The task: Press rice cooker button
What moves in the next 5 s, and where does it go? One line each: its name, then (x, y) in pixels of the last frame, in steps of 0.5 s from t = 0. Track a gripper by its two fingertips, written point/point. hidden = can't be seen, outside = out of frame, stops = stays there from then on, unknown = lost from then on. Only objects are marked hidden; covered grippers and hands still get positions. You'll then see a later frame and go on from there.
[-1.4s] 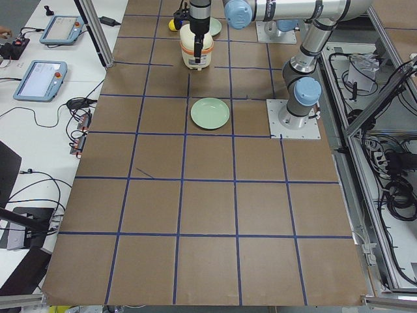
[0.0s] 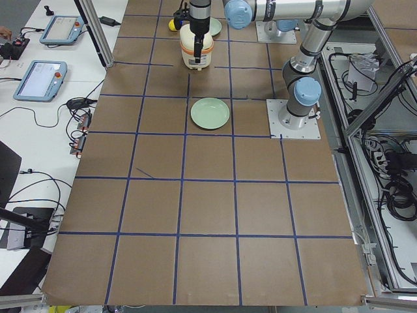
left gripper: (186, 23)/(186, 22) (186, 23)/(186, 22) (186, 24)/(186, 23) (186, 25)/(186, 24) (186, 27)/(186, 26) (186, 28)/(186, 27) (186, 30)/(186, 28) stops

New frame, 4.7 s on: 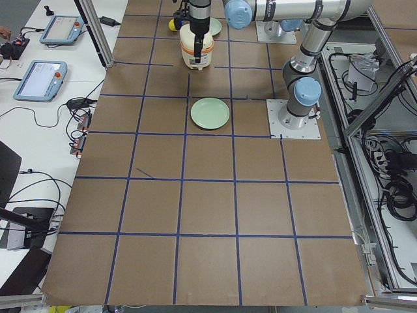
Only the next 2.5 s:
white rice cooker lid: (196, 37) (201, 34) (206, 30) (210, 27) stops
left gripper: (186, 34)/(186, 33) (186, 31)/(186, 29) (186, 27)/(186, 26) (186, 24)/(186, 23) stops

